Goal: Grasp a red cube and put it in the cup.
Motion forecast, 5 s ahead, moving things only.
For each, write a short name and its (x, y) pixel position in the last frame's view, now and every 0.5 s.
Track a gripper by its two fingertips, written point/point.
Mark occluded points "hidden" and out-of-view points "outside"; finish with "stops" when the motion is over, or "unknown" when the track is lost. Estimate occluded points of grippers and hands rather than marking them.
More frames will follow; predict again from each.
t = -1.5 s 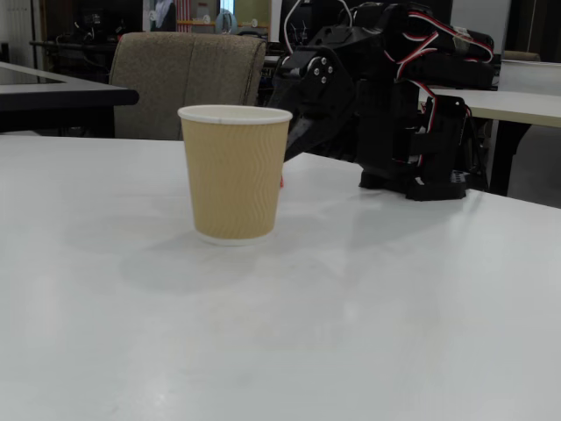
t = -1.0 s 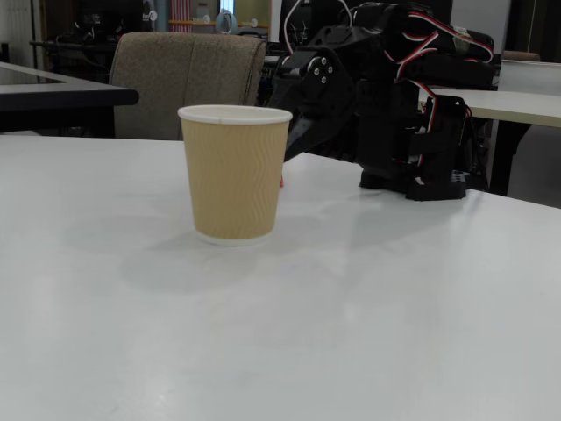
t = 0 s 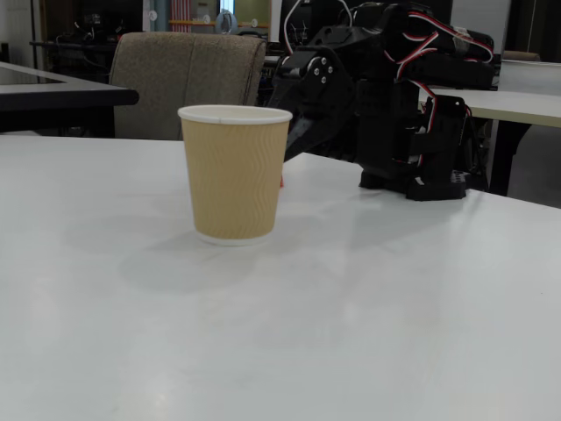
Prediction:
gripper: (258, 172)/(258, 172) (267, 175)/(267, 175) (227, 149)/(227, 149) (191, 91)/(191, 91) (188, 82)/(188, 82) (191, 75)/(191, 75) (193, 69)/(193, 69) (195, 75)/(195, 75) (199, 93)/(193, 110) (215, 120)/(212, 140) (243, 151)/(244, 173)

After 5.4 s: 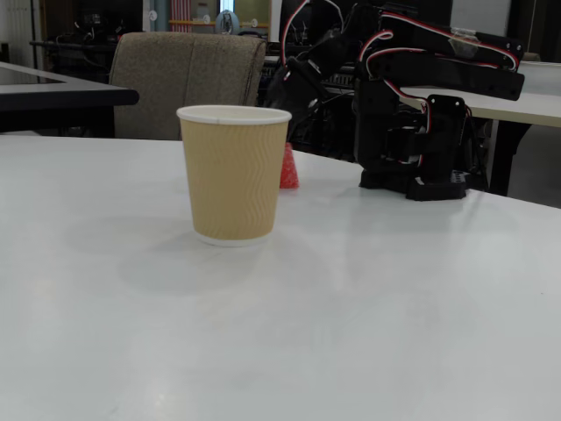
red cube: (274, 166) (274, 166) (274, 166) (274, 166) (274, 166) hidden hidden (216, 107) (203, 66) (221, 63) hidden
gripper: (237, 146)/(238, 168) (225, 128)/(220, 149) (240, 135)/(232, 157) (261, 156)/(259, 179) (274, 166)/(274, 189) (274, 168)/(274, 185) (263, 169)/(265, 176) (193, 100)/(195, 107) (189, 71)/(197, 79) (211, 77)/(225, 85) (215, 87)/(237, 100)

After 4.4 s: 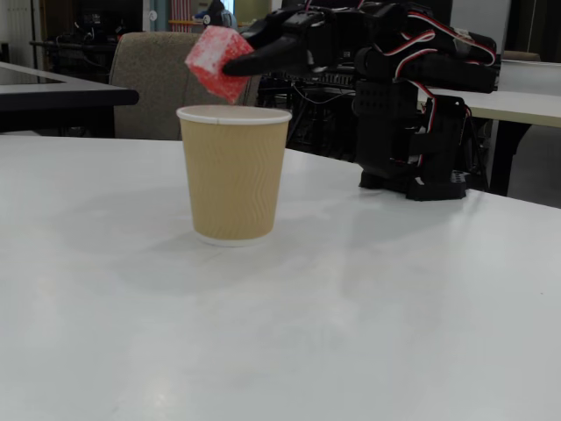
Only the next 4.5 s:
gripper: (206, 76)/(218, 84) (217, 82)/(232, 91) (212, 94)/(243, 113) (185, 53)/(201, 68) (182, 65)/(183, 67) (193, 95)/(193, 95) (212, 129)/(212, 129) (217, 138)/(217, 138) (243, 164)/(243, 164) (253, 169)/(253, 169)

